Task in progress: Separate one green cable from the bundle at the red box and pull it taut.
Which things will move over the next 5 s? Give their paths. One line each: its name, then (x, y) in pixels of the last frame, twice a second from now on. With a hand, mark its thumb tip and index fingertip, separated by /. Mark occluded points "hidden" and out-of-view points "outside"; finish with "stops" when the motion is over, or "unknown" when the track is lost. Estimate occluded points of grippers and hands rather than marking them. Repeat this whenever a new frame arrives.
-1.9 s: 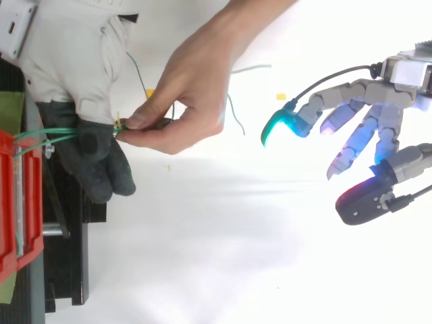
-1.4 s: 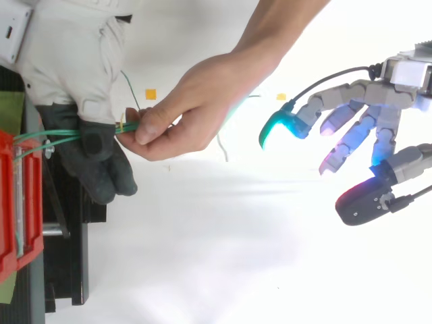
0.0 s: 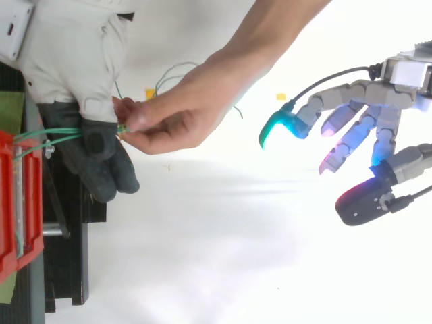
green cable bundle: (125, 120) (120, 150) (118, 172) (107, 155) (105, 154) (105, 156) (104, 157) (103, 158) (108, 153) stops
human hand (gloved) on the left: (101, 156)/(105, 197) (80, 151)/(64, 185) (103, 88)/(99, 121) (121, 82)/(124, 113) (146, 83)/(151, 110) (174, 85)/(178, 109) (196, 86)/(199, 108) outside outside outside outside
human hand (bare) on the right: (130, 125)/(121, 134) (111, 159)/(109, 165) (98, 180)/(97, 186) (104, 163)/(91, 168) (120, 162)/(101, 175) (138, 165)/(114, 188) (153, 168)/(124, 198) outside outside outside outside

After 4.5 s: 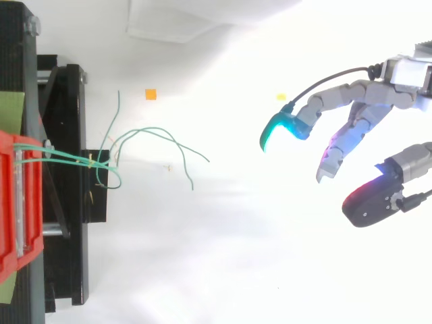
five-fingered robot hand: (344, 210)/(265, 150) (346, 211)/(265, 150) (347, 213)/(265, 150) (348, 214)/(265, 150) (348, 214)/(265, 150) (348, 214)/(265, 150) (348, 214)/(265, 150) (348, 214)/(265, 150) (349, 214)/(266, 151) (350, 211)/(271, 157) (351, 214)/(271, 157)

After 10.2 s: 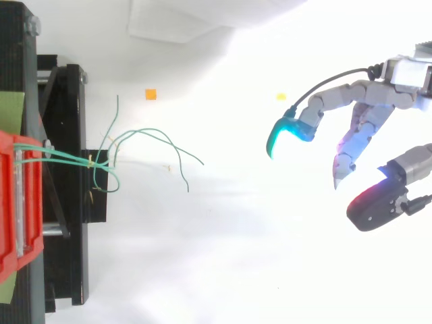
five-fingered robot hand: (349, 215)/(272, 157) (348, 214)/(272, 157) (349, 219)/(272, 158) (352, 228)/(286, 171) (348, 221)/(298, 182) (340, 210)/(305, 179) (339, 209)/(315, 181) (339, 209)/(315, 181) (340, 211)/(278, 163) (344, 215)/(277, 163) (349, 220)/(277, 163)

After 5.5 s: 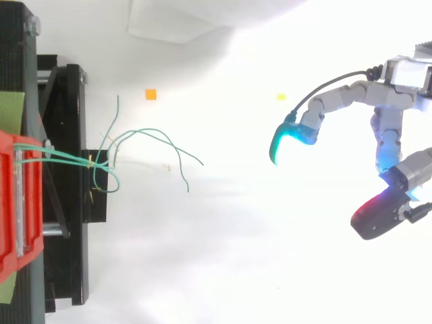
five-fingered robot hand: (353, 224)/(276, 163) (352, 223)/(276, 163) (351, 218)/(275, 162) (350, 213)/(273, 161) stops

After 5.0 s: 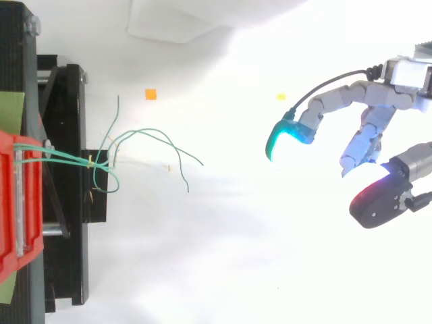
five-fingered robot hand: (352, 211)/(271, 159) (352, 211)/(271, 159) (352, 211)/(271, 159) (352, 211)/(271, 159) (352, 211)/(271, 159) (352, 211)/(271, 159) (352, 211)/(271, 159) (348, 204)/(269, 158) (344, 199)/(268, 157) stops

